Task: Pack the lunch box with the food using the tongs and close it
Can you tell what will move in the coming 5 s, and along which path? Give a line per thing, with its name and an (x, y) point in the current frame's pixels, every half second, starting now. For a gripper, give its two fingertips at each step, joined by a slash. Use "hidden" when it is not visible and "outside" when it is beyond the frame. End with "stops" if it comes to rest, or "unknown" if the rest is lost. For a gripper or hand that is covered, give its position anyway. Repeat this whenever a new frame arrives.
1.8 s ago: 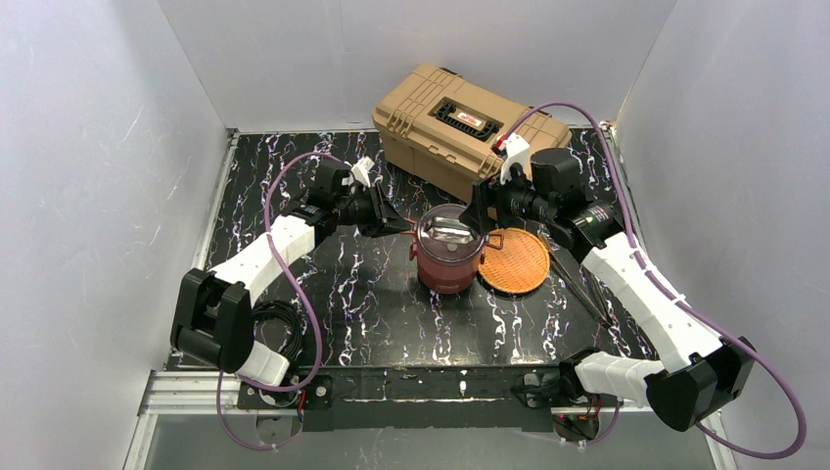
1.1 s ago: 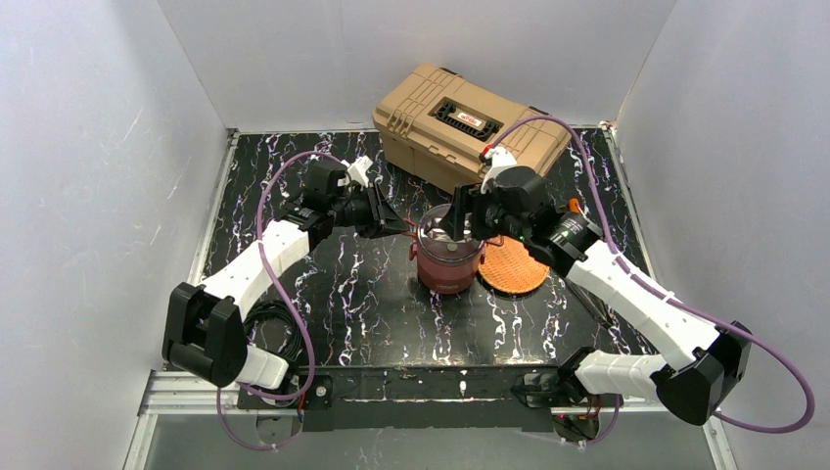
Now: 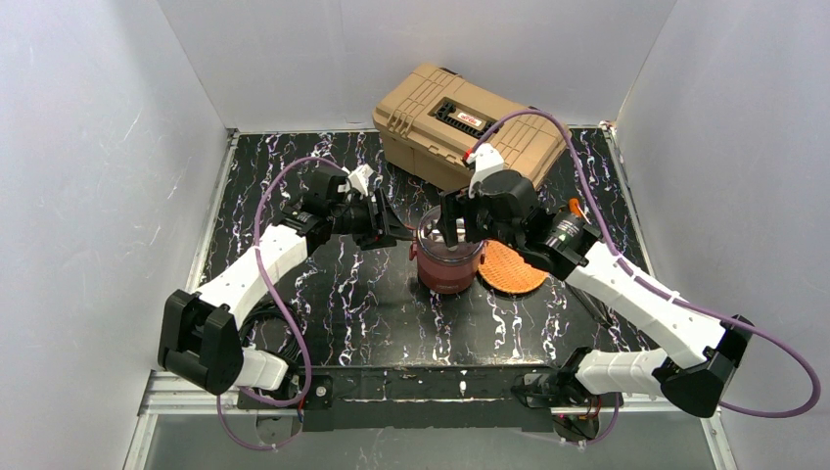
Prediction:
robot's left gripper: (399, 243)/(412, 236) (384, 221)/(402, 217) (381, 232)/(399, 229) (384, 233)/(399, 231) (390, 236)/(400, 234) (399, 238)/(403, 237) (403, 242)/(408, 240) (377, 234)/(389, 230) (369, 233)/(382, 230) stops
robot's right gripper: (438, 223)/(472, 211) (431, 230)/(471, 223) (424, 226)/(465, 220) (429, 227)/(471, 221) (431, 226)/(471, 221) (431, 226)/(472, 222) (431, 225)/(472, 222) (432, 232)/(471, 216) (435, 238)/(461, 208) (434, 232)/(451, 209) (433, 233)/(449, 211)

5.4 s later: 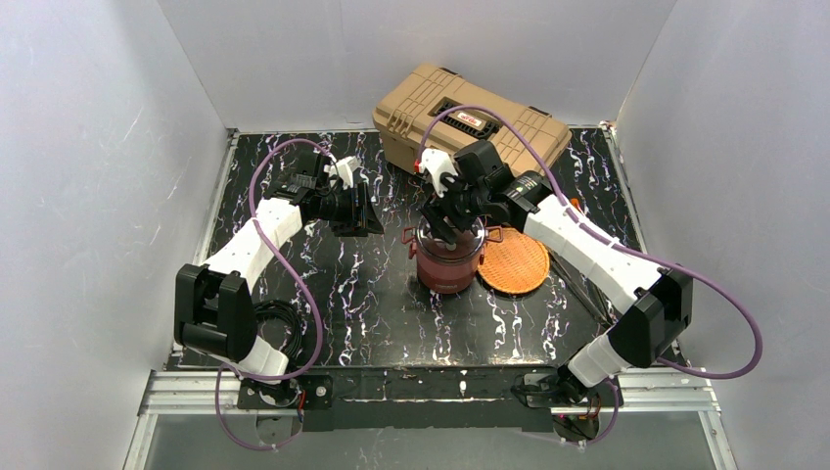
red round lunch box with clear lid: (449, 248) (449, 248) (449, 248) (449, 248) (449, 248) (449, 248) (448, 247) (447, 247) (442, 239) (438, 232) (436, 229)
robot's left gripper: (370, 234)/(383, 231) (371, 235)/(384, 231) (372, 235)/(385, 231) (379, 236)/(390, 233) (386, 230)/(396, 227) (385, 214)/(397, 211) (380, 225)/(393, 221) (378, 224)/(392, 220) (378, 224)/(392, 220) (380, 224)/(393, 220) (387, 223)/(399, 220)
robot's right gripper: (432, 233)/(450, 209) (434, 228)/(449, 207) (436, 230)/(446, 215) (437, 226)/(444, 216) (432, 237)/(447, 213) (455, 200)/(494, 196) (475, 248)/(508, 261) (465, 245)/(492, 262) (463, 234)/(478, 242) (467, 219)/(482, 223) (461, 209)/(480, 207)

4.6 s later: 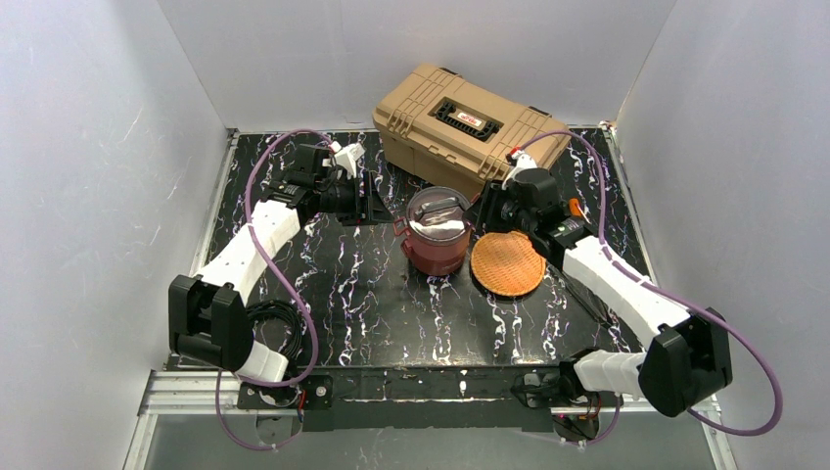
robot's left gripper: (381, 222)/(394, 219) (388, 223)/(401, 221) (395, 219)/(408, 220) (401, 213)/(415, 217) (407, 217)/(420, 221) (407, 220)/(421, 225) (407, 225)/(422, 229) (408, 232)/(423, 236) (407, 244)/(422, 249) (408, 248)/(423, 253) (397, 235)/(416, 241)
robot's right gripper: (464, 214)/(479, 215) (461, 209)/(486, 208) (474, 221)/(507, 225) (469, 223)/(501, 227) (466, 220)/(497, 226) (467, 220)/(498, 226) (467, 220)/(498, 226) (467, 220)/(498, 226) (466, 221)/(497, 227) (466, 221)/(498, 227) (462, 211)/(491, 221)

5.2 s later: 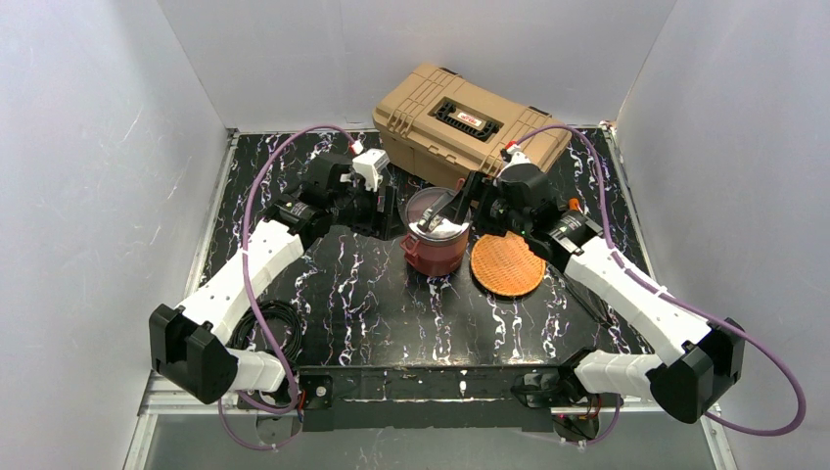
robot's left gripper: (386, 225)/(407, 230) (381, 224)/(402, 229) (380, 225)/(401, 229) (386, 231)/(402, 233) (401, 245)/(408, 245) (410, 248)/(411, 248) (411, 254)/(412, 253) (417, 251)/(418, 250) (421, 248)/(422, 248) (428, 246)/(428, 246) (432, 245)/(432, 245)
robot's right gripper: (444, 209)/(472, 217) (436, 203)/(454, 212) (435, 204)/(447, 212) (437, 206)/(444, 210) (438, 207)/(444, 211) (440, 206)/(446, 210) (441, 207)/(445, 210) (442, 206)/(447, 210) (444, 207)/(448, 210) (447, 205)/(451, 207) (450, 204)/(453, 206)

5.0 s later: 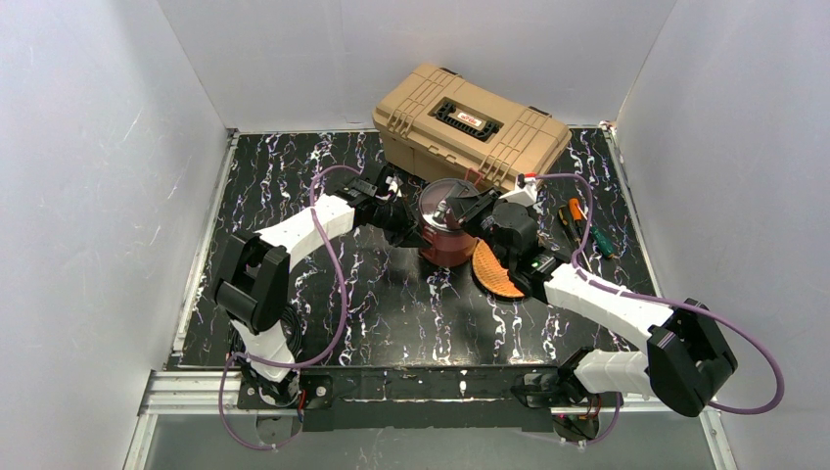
red round lunch box with clear lid: (447, 222) (449, 219) (449, 216) (449, 213) (449, 212) (449, 211) (451, 210) (452, 208) (453, 205) (455, 213) (455, 216)
robot's left gripper: (432, 245)/(432, 245) (433, 241)/(433, 241) (434, 238)/(434, 238) (433, 235)/(433, 235) (434, 234)/(434, 234) (433, 232)/(433, 232) (434, 230)/(434, 230) (435, 227)/(435, 227) (431, 223)/(431, 223) (406, 203)/(408, 201) (403, 226)/(410, 220)

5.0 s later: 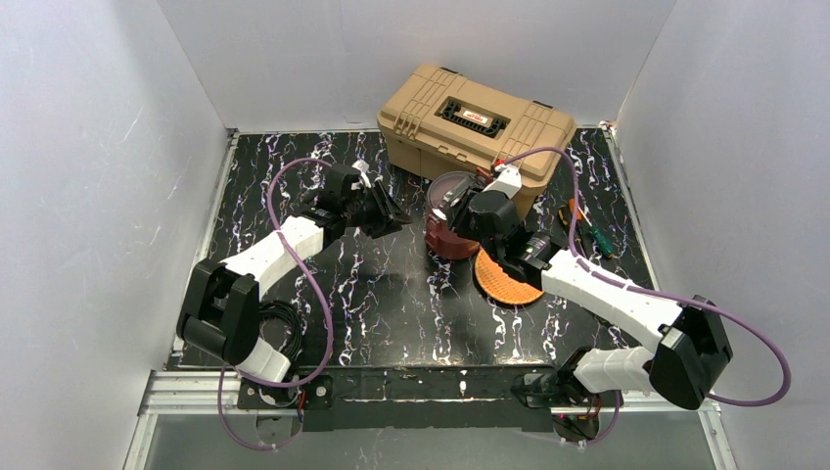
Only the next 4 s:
robot's left gripper: (403, 226)/(410, 220) (411, 240)/(420, 236) (410, 255)/(419, 251) (410, 258)/(418, 255) (415, 261)/(422, 259) (421, 259)/(427, 256) (428, 253)/(432, 251) (431, 249)/(434, 247) (435, 251)/(436, 250)
robot's right gripper: (449, 210)/(460, 213) (465, 212)/(497, 214) (462, 190)/(497, 185) (456, 184)/(486, 179) (449, 185)/(475, 176) (449, 182)/(472, 173) stops

